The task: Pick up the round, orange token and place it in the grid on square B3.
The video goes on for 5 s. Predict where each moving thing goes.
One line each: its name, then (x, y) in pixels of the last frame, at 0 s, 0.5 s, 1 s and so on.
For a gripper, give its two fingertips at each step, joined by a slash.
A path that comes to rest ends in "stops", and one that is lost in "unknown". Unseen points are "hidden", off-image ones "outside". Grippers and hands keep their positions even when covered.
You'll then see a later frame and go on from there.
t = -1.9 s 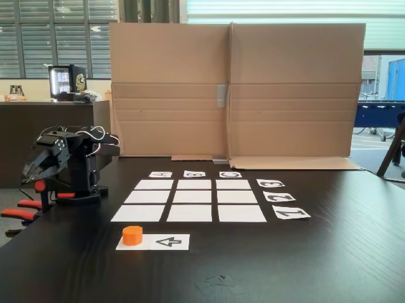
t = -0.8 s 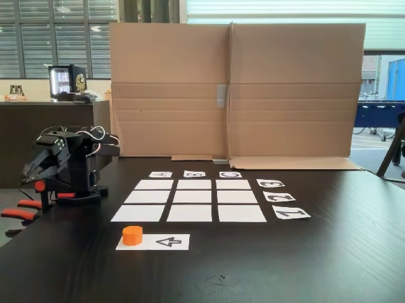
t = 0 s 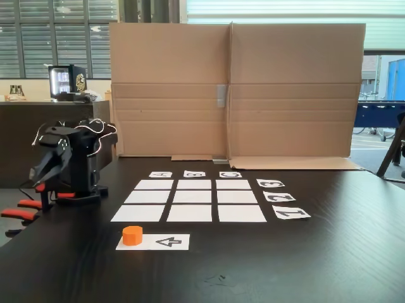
gripper: (30, 186)/(30, 186) (50, 180)/(50, 180) (67, 173)/(70, 169) (89, 193)/(99, 195) (111, 202)/(129, 206) (118, 210)/(147, 219) (129, 212)/(167, 224) (119, 218)/(157, 232) (116, 225)/(161, 236) (121, 227)/(167, 238) (123, 234)/(165, 246)

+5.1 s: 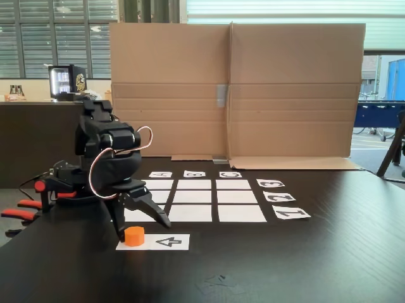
round orange token: (134, 236) (136, 235) (137, 233) (138, 233) (142, 223) (175, 164) (185, 145) (187, 175) (193, 181) stops
gripper: (123, 235)/(164, 247) (126, 243)/(127, 244) (127, 237)/(168, 243) (130, 233)/(175, 238) (135, 235)/(145, 236) (169, 176)/(179, 173) (180, 151)/(186, 147) (180, 179)/(187, 177) (187, 185)/(193, 184) (182, 184)/(208, 177) (185, 159)/(202, 130)

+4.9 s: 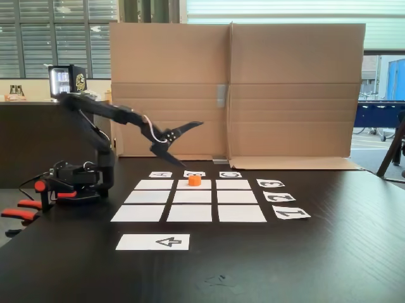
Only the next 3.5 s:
gripper: (185, 166)/(210, 139) (58, 167)/(58, 165) (20, 182)/(20, 182) stops

